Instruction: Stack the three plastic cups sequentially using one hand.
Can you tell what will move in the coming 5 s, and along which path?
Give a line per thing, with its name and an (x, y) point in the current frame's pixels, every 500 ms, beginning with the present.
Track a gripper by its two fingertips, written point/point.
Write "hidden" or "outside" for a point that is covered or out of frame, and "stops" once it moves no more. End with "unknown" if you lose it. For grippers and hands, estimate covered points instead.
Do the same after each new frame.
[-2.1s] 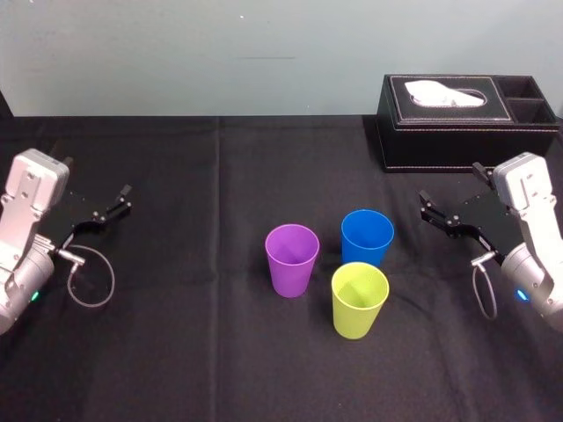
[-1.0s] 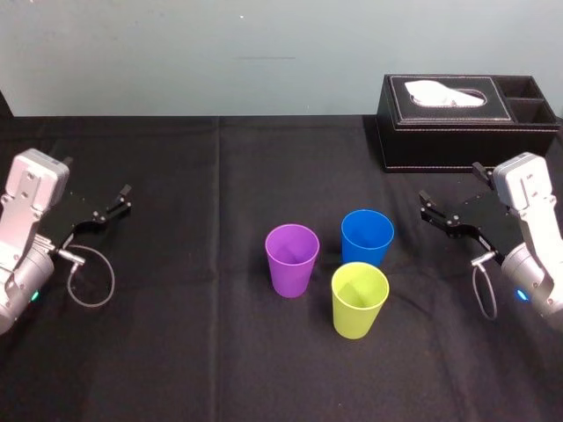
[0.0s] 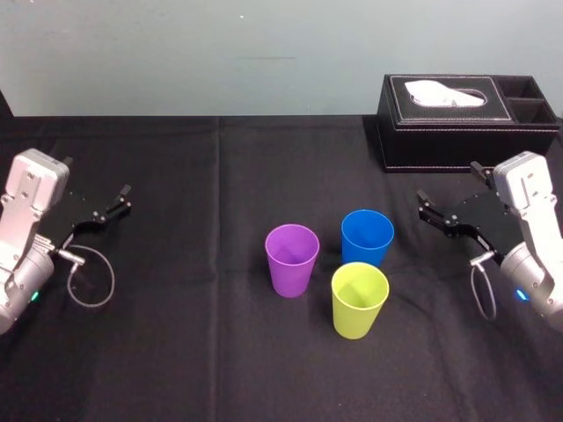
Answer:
robot's right gripper: (421, 192)/(470, 167) (429, 195)/(479, 167) (438, 221)/(481, 187) (418, 264)/(452, 226) (398, 298)/(428, 255) (378, 320)/(406, 275) (366, 329)/(393, 283) (358, 326)/(385, 280) (355, 326)/(382, 281) (359, 321)/(387, 277) (357, 318)/(386, 274)

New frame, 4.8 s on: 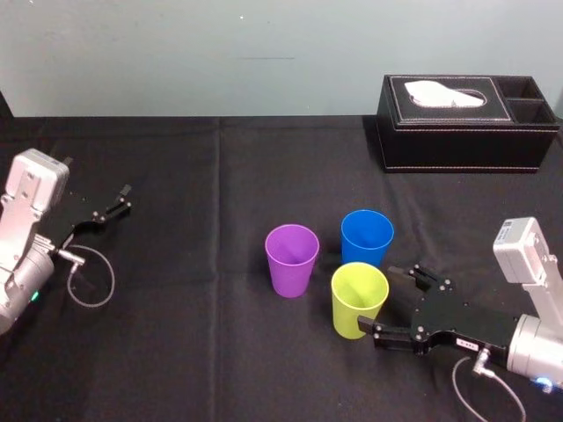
lime green plastic cup: (359, 299) (359, 299) (359, 299) (359, 299) (359, 299) (359, 299) (362, 290) (360, 266) (345, 235) (324, 219) (306, 219)
robot's right gripper: (357, 320)/(386, 276) (355, 317)/(384, 272) (349, 315)/(378, 271) (341, 314)/(370, 270) (338, 314)/(367, 270) (340, 309)/(363, 274) (341, 307)/(363, 275) (350, 274)/(375, 241) (334, 239)/(361, 206) (303, 223)/(330, 191) (284, 229)/(310, 196)

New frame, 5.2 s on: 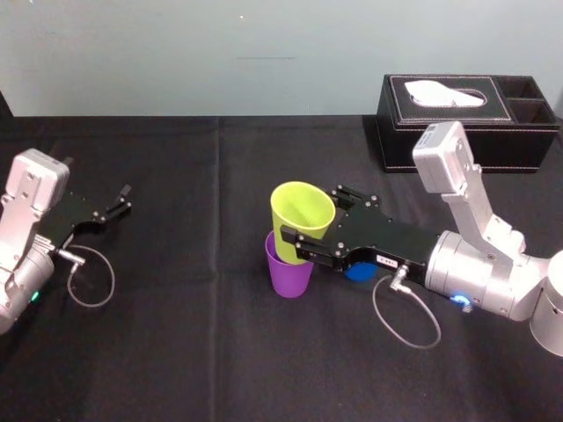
lime green plastic cup: (301, 221) (298, 220) (295, 226) (293, 232) (294, 237) (291, 252) stops
robot's right gripper: (282, 229)/(307, 196) (279, 227)/(305, 195) (276, 233)/(301, 201) (276, 240)/(301, 208) (275, 242)/(303, 206) (273, 246)/(306, 203) (294, 240)/(330, 197) (344, 243)/(383, 202) (371, 260)/(411, 224) (370, 270)/(408, 237) (359, 274)/(396, 241)

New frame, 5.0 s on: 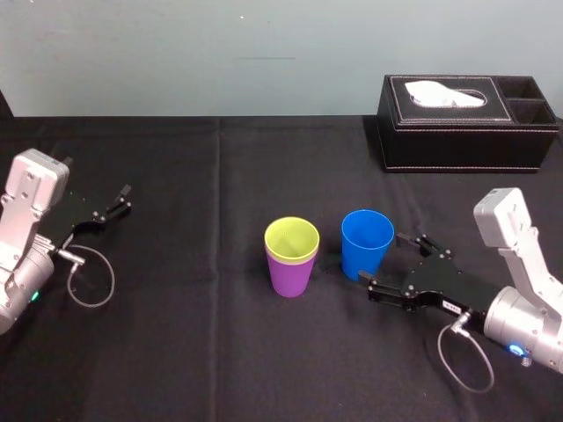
blue plastic cup: (366, 244) (366, 244) (366, 244) (366, 244) (366, 244) (367, 243) (369, 236) (375, 218) (362, 196) (331, 193) (305, 200)
robot's right gripper: (359, 274)/(396, 241) (354, 270)/(390, 238) (344, 265)/(379, 233) (339, 255)/(375, 225) (339, 253)/(372, 225) (343, 250)/(369, 227) (345, 249)/(371, 226) (352, 227)/(380, 203) (337, 202)/(365, 175) (301, 204)/(327, 174) (275, 212)/(300, 182)

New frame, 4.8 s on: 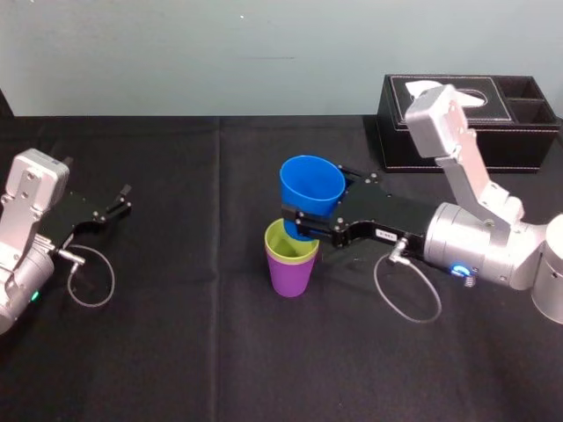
blue plastic cup: (311, 196) (297, 205) (297, 207) (294, 210) (292, 216) (292, 219) (291, 242) (291, 247) stops
robot's right gripper: (283, 208)/(309, 177) (270, 217)/(295, 186) (271, 218)/(295, 188) (269, 221)/(293, 191) (267, 227)/(291, 197) (267, 230)/(291, 201) (265, 235)/(296, 197) (264, 236)/(297, 195) (298, 208)/(336, 171) (357, 208)/(399, 176) (389, 233)/(430, 206)

